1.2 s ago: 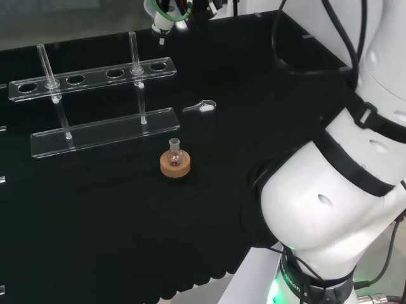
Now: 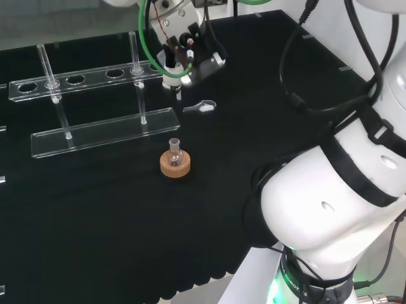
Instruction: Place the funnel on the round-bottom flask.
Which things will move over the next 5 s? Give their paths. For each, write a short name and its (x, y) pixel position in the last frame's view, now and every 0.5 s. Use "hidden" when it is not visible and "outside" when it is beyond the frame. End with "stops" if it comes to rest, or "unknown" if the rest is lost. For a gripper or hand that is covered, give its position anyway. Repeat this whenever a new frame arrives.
translucent plastic funnel: (174, 71) (174, 95) (173, 106) (169, 112) (168, 115) (167, 118) (167, 120) (167, 121) (167, 124) (168, 126) (169, 128)
robot's hand: (173, 72) (175, 97) (173, 108) (170, 114) (169, 115) (169, 120) (170, 123) (168, 125) (167, 127) (168, 131) (169, 133)

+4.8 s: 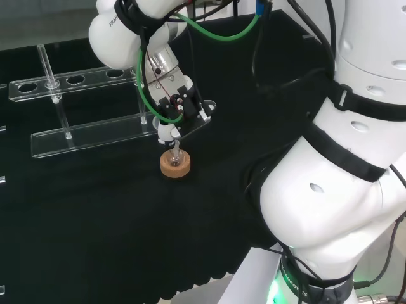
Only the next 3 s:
robot's hand: (169, 132) (169, 133) (169, 131) (168, 132) (162, 130) (151, 125) (159, 100)

